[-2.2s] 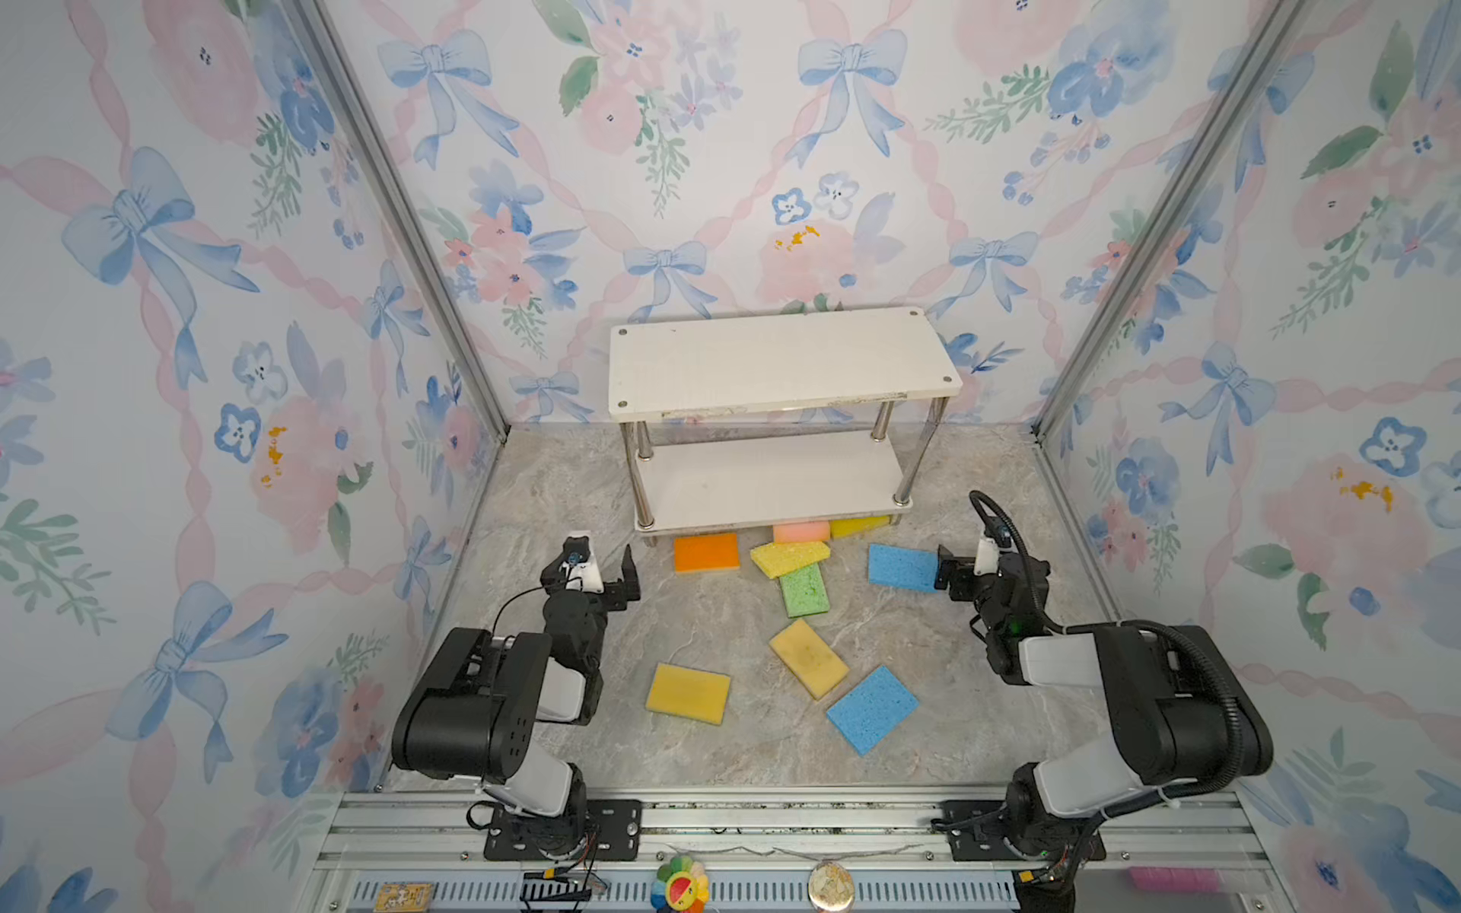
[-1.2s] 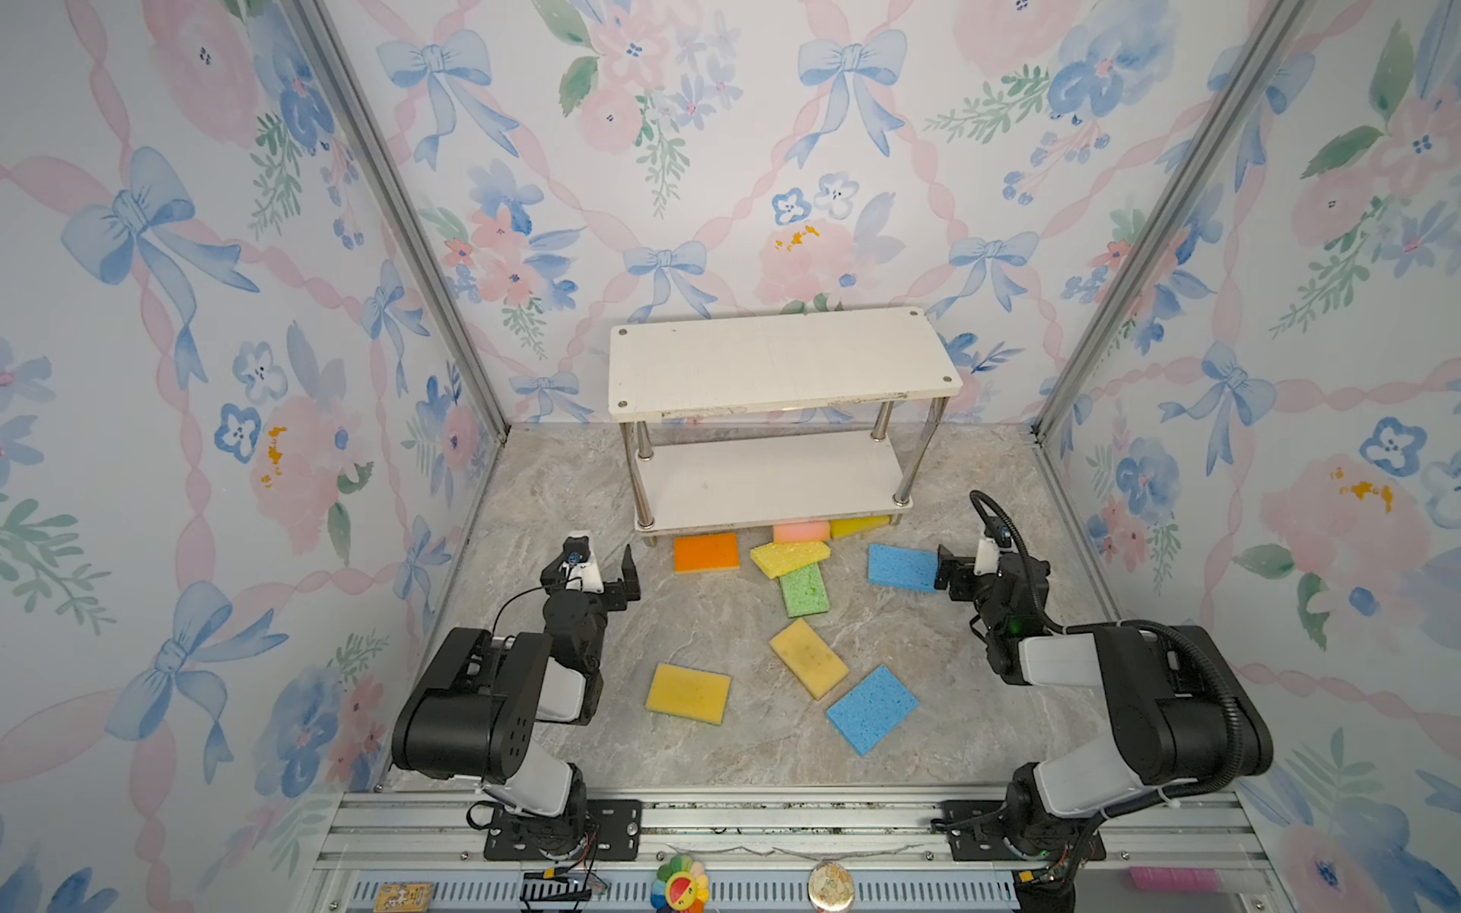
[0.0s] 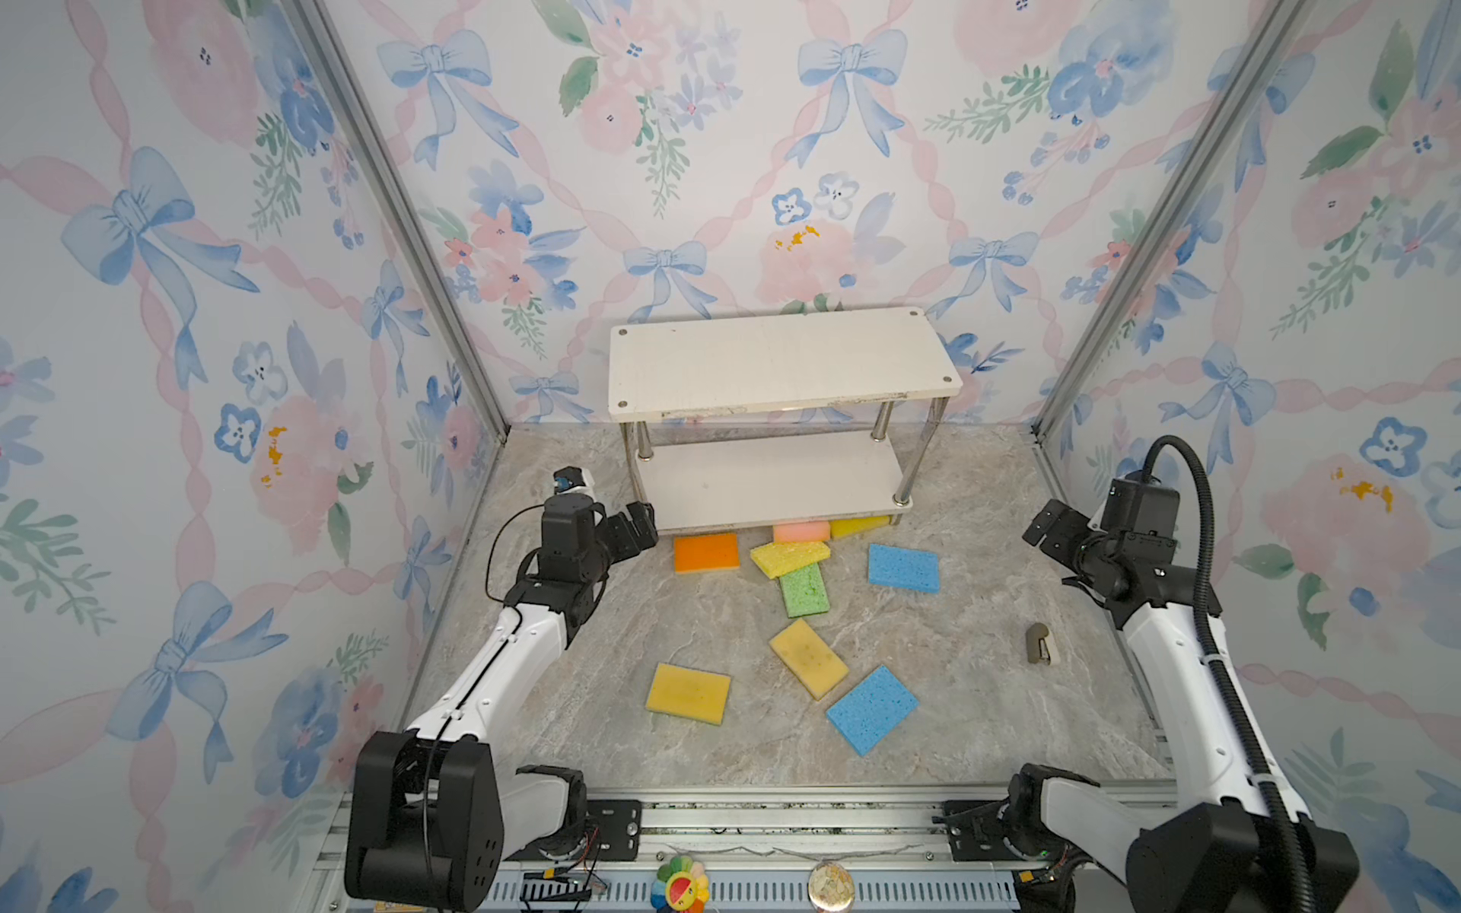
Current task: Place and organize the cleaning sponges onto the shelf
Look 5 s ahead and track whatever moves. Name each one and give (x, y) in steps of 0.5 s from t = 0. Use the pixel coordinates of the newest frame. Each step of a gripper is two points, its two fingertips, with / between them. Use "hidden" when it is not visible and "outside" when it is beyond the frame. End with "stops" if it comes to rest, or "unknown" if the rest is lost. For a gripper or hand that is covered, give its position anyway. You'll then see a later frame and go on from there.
robot's left gripper: (601, 527)/(652, 508) (641, 546)/(691, 534) (618, 557)/(665, 533) (618, 540)/(661, 515) (619, 537)/(662, 512) (618, 548)/(661, 522) (617, 559)/(659, 531) (616, 559)/(658, 531) stops
robot's right gripper: (1037, 518)/(1093, 553) (967, 526)/(1011, 560) (949, 474)/(974, 519) (923, 481)/(947, 517) (905, 465)/(935, 493) (895, 532)/(919, 561) (911, 568)/(930, 601) (915, 569)/(930, 601) (916, 576)/(930, 604) (918, 575)/(929, 598) (922, 579)/(923, 581)

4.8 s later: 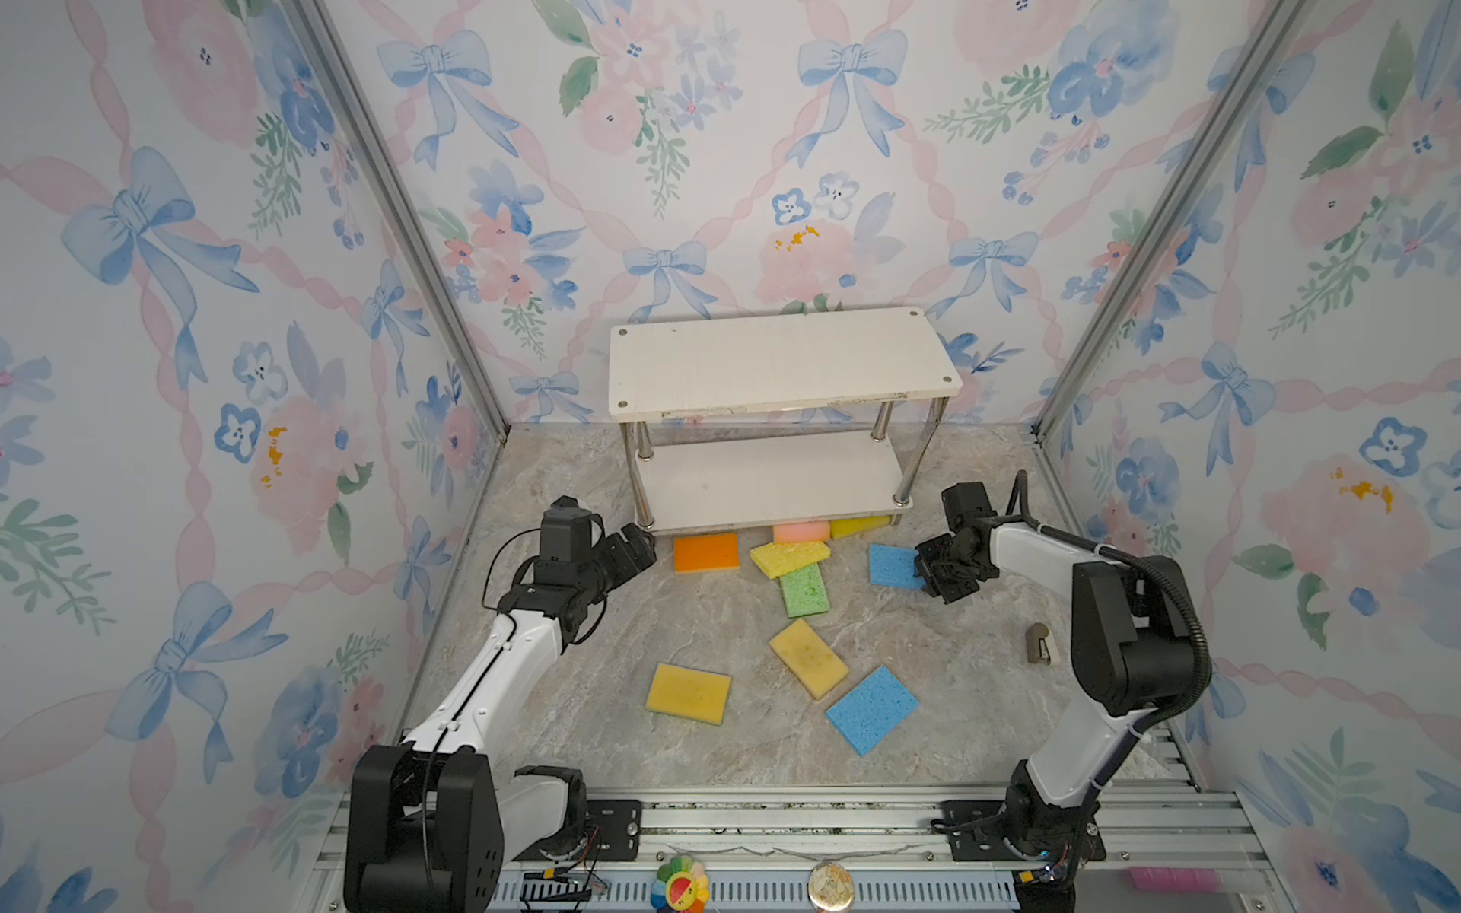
blue sponge: (902, 566) (899, 573) (867, 535) (821, 549) (791, 565) (786, 569) (777, 572) (771, 566) (766, 554) (761, 542) (757, 537)
robot's left gripper: (610, 566)/(652, 538) (614, 569)/(656, 541) (666, 567)/(705, 548) (723, 547)/(753, 538) (754, 545)/(775, 538) (762, 545)/(774, 541) (767, 545)/(769, 545) (752, 538)/(754, 536) (744, 519)/(745, 518) stops
robot's right gripper: (919, 577)/(925, 588) (926, 578)/(926, 579) (894, 528)/(895, 529) (838, 534)/(839, 534) (806, 546)/(807, 546) (800, 549)/(800, 548) (793, 550)/(799, 549) (826, 528)/(853, 536) (799, 545)/(824, 554) (780, 556)/(798, 562) (777, 561)/(790, 565)

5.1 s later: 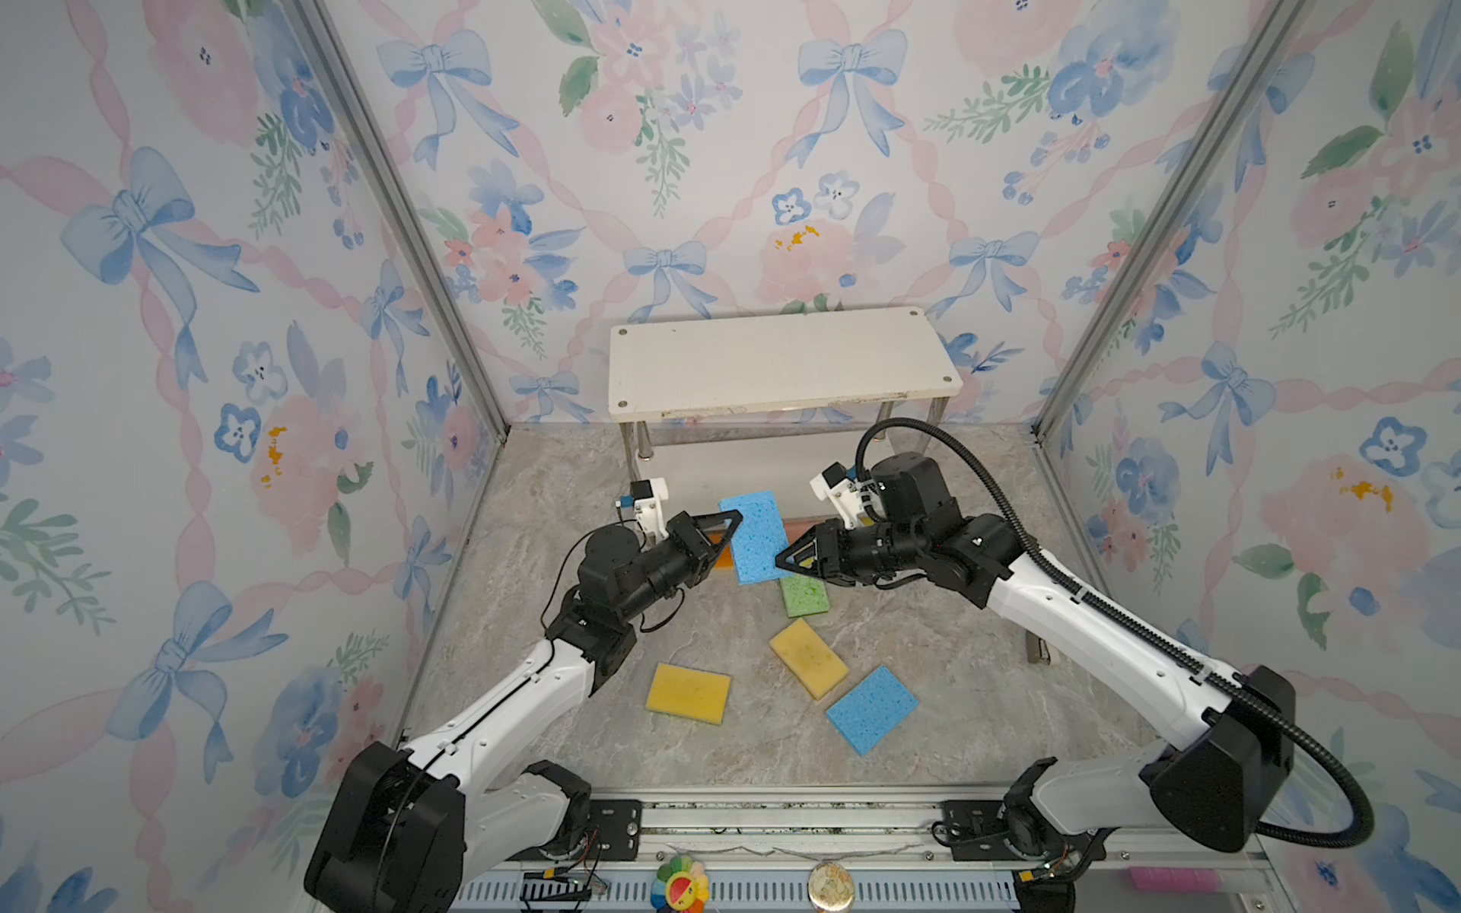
blue sponge: (756, 536) (751, 532) (759, 526) (734, 513) (707, 497) (689, 481) (685, 488) (693, 505) (676, 484) stops
robot's left gripper: (739, 517)/(739, 516) (730, 515)/(732, 510) (683, 532)/(699, 513) (643, 561)/(669, 541) (634, 569)/(661, 549) (629, 581)/(656, 560) (625, 582)/(653, 560) (626, 590)/(654, 567) (616, 590)/(644, 566) stops
robot's right gripper: (776, 562)/(787, 566) (775, 558)/(776, 558) (783, 550)/(784, 550) (744, 544)/(745, 544) (723, 521)/(724, 521) (702, 499)/(703, 500) (702, 514)/(702, 515) (706, 509)/(707, 509) (691, 502)/(691, 502) (682, 491)/(683, 491) (679, 500)/(682, 502)

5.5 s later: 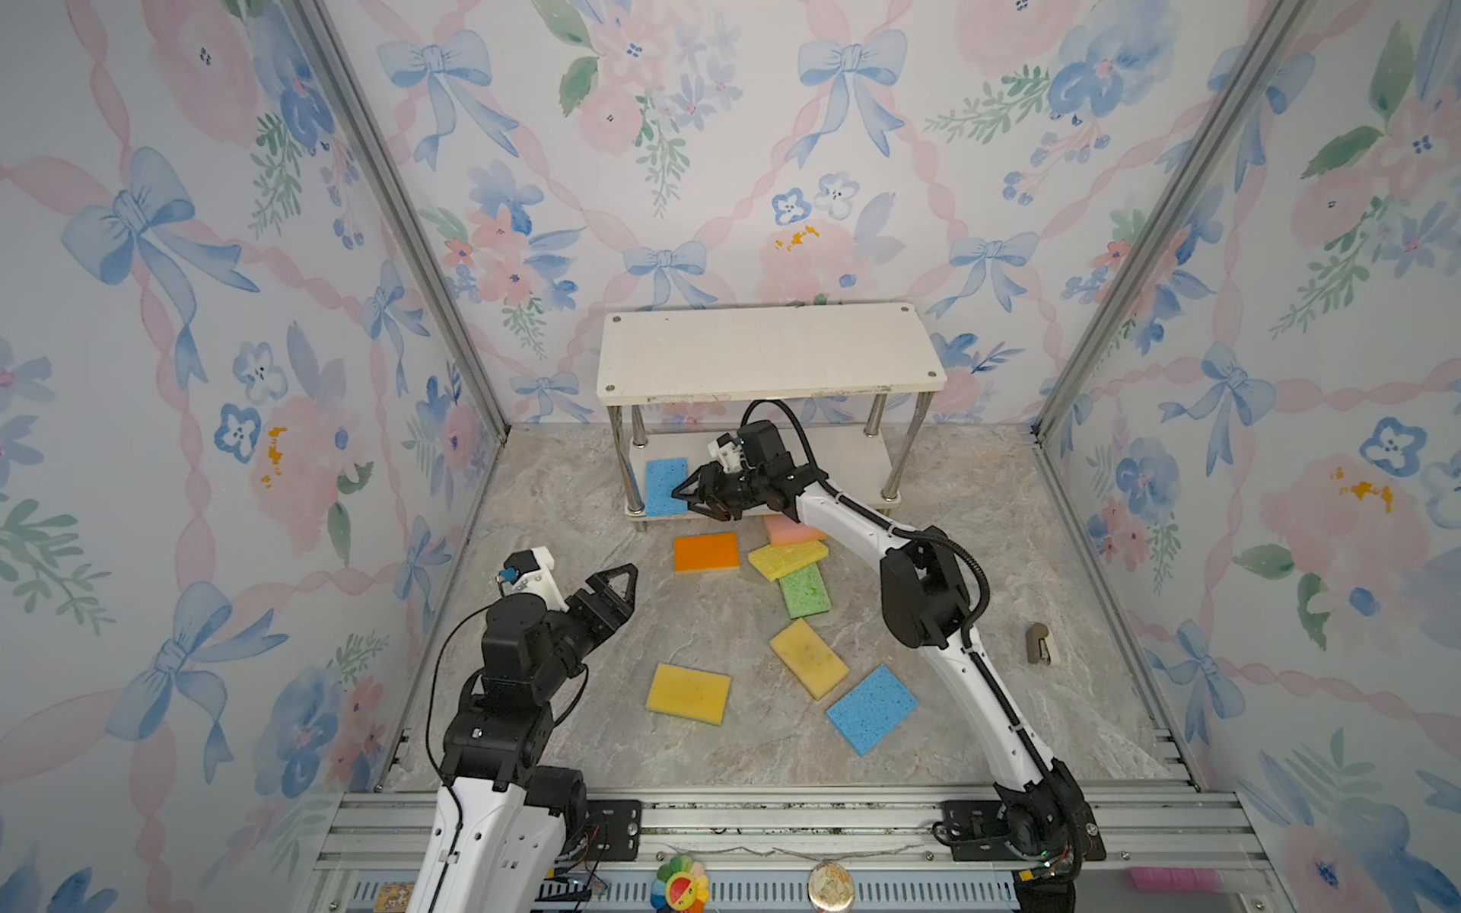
blue sponge: (870, 710) (870, 710) (870, 710) (870, 710) (870, 710) (870, 710) (867, 710) (865, 709) (868, 698) (875, 643) (817, 587)
robot's left gripper: (605, 594)/(634, 568) (607, 595)/(638, 568) (622, 601)/(651, 574) (641, 611)/(669, 585) (668, 624)/(698, 600) (676, 625)/(706, 602) (675, 624)/(705, 600) (674, 624)/(703, 599) (674, 624)/(704, 600) (688, 610)/(715, 591) (705, 608)/(728, 592)
robot's right gripper: (672, 494)/(685, 506) (695, 498)/(719, 514) (724, 534)/(748, 551) (810, 601)/(842, 619) (898, 699)/(931, 722) (892, 719)/(922, 740) (881, 712)/(909, 731) (890, 719)/(895, 722) (892, 704)/(893, 705) (901, 648)/(902, 648) (839, 574)/(840, 574)

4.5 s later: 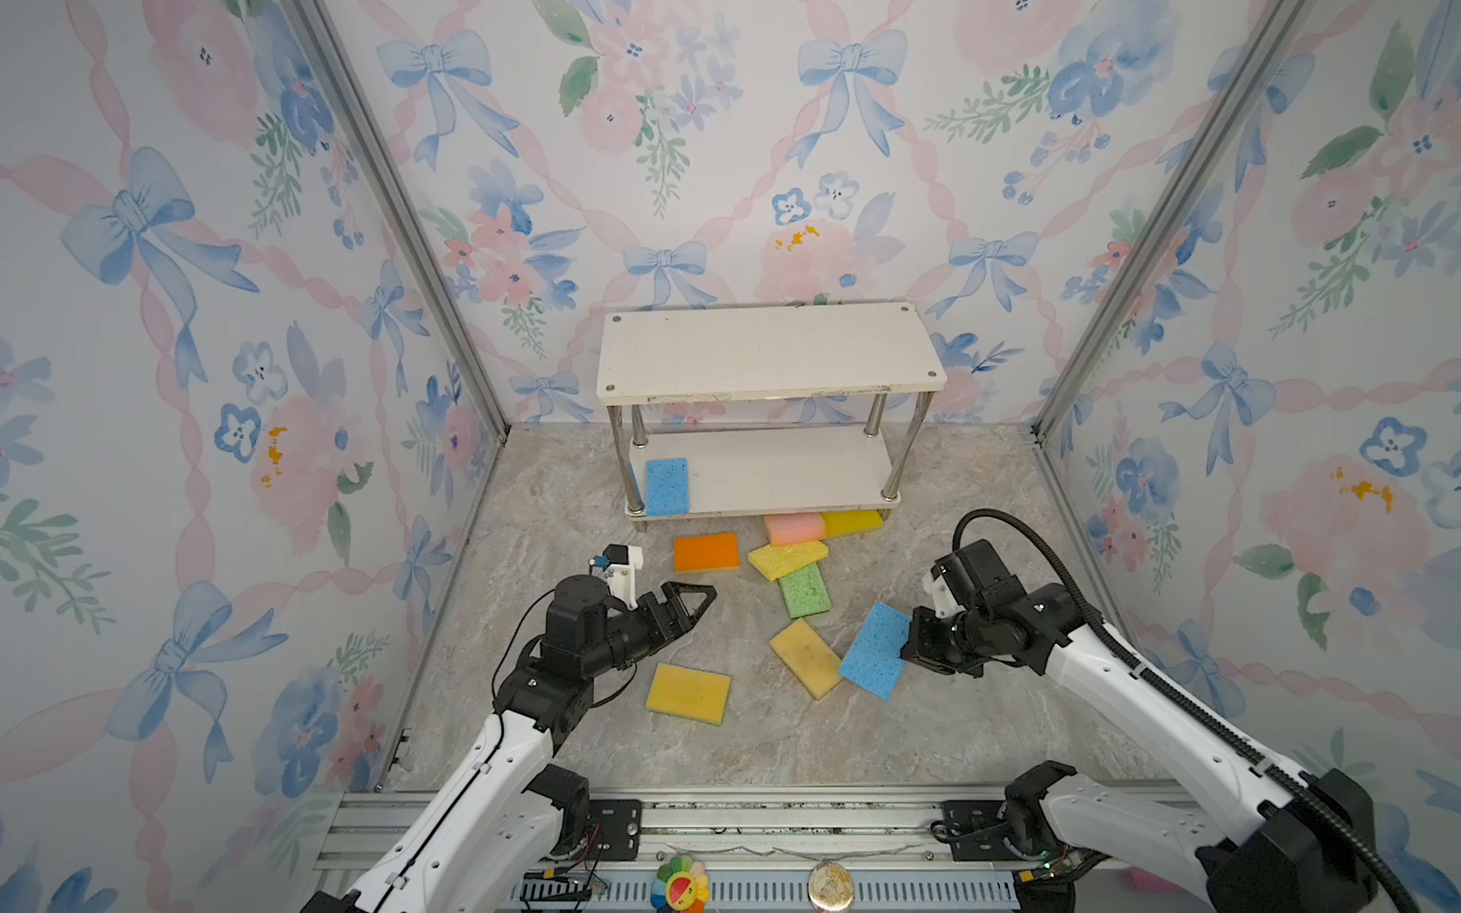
blue sponge: (879, 648) (821, 588) (772, 585) (753, 593) (733, 581) (707, 571) (709, 570) (708, 568) (710, 566) (717, 561) (739, 522)
robot's left gripper: (687, 611)/(714, 592) (704, 608)/(728, 592) (728, 610)/(747, 598) (746, 603)/(748, 602) (716, 582)/(717, 581) (701, 582)/(701, 581) (702, 578)/(703, 576) (702, 576)/(703, 575) (703, 576)/(704, 574) (698, 588)/(710, 561) (647, 596)/(671, 561)
robot's right gripper: (903, 654)/(903, 654) (844, 577)/(844, 577) (789, 586)/(789, 586) (778, 591)/(779, 591) (796, 570)/(824, 576) (767, 577)/(792, 586) (743, 583)/(759, 590) (736, 589)/(746, 593) (741, 591)/(742, 591) (743, 586)/(743, 586) (769, 539)/(770, 539)

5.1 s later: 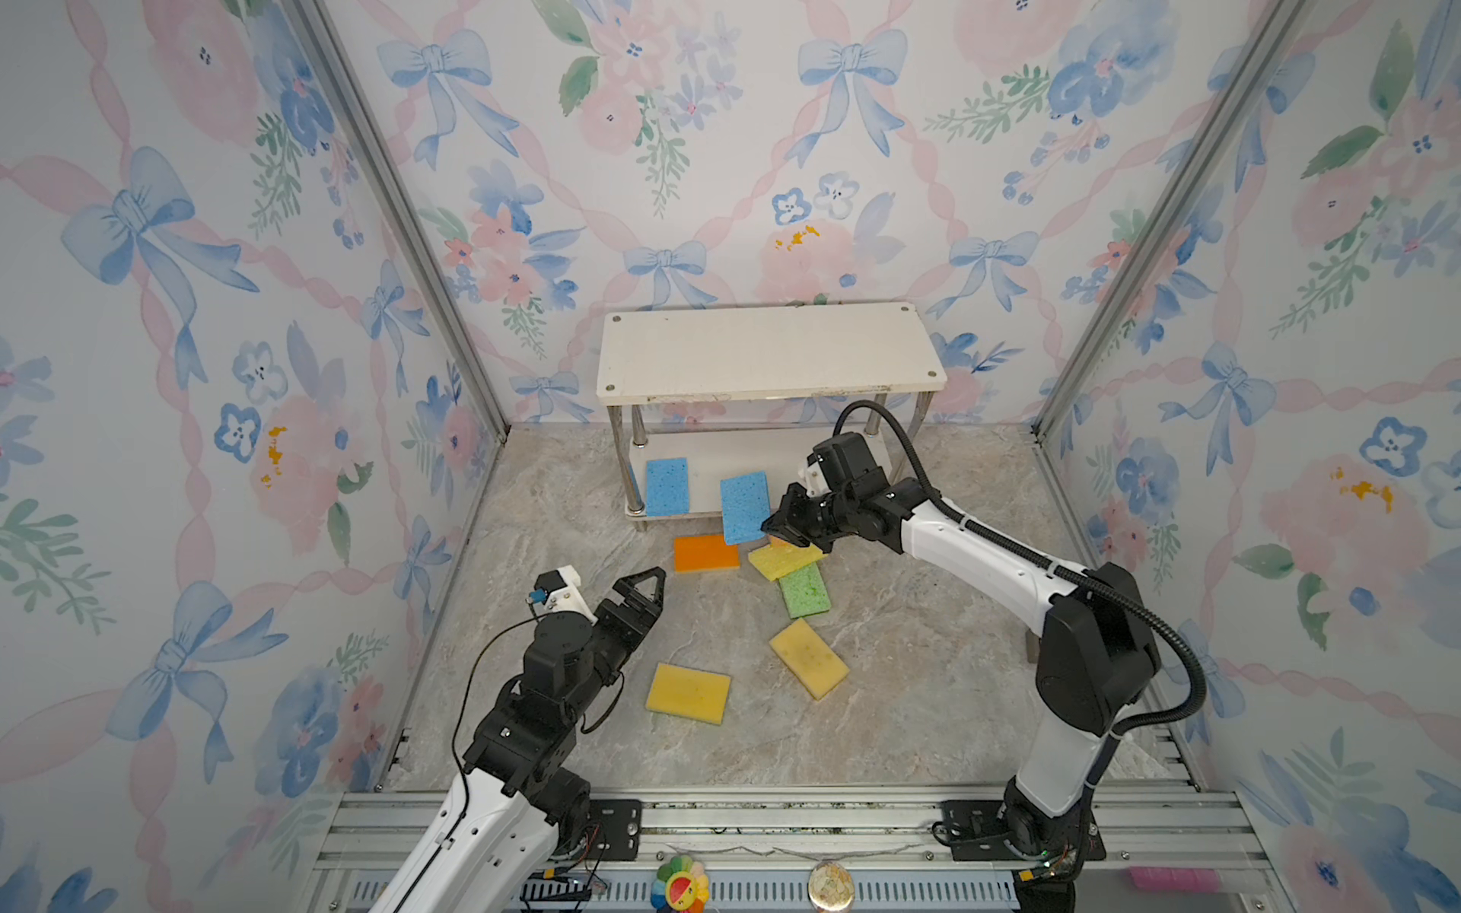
blue sponge: (746, 509) (719, 482) stops
robot's left gripper: (637, 608)/(662, 571) (633, 618)/(657, 580) (638, 623)/(663, 587) (639, 625)/(665, 588) (639, 625)/(665, 588) (638, 625)/(663, 588) (638, 625)/(663, 588) (636, 625)/(662, 588) (640, 626)/(666, 591) (647, 628)/(678, 591) (666, 633)/(699, 598)
robot's right gripper: (763, 527)/(763, 528) (732, 505)/(732, 506) (720, 496)/(721, 497) (726, 489)/(727, 490) (726, 497)/(727, 497) (725, 499)/(727, 501) (716, 493)/(727, 503) (716, 489)/(737, 506) (733, 508)/(757, 526) (776, 571)/(810, 580) (830, 651)/(869, 654)

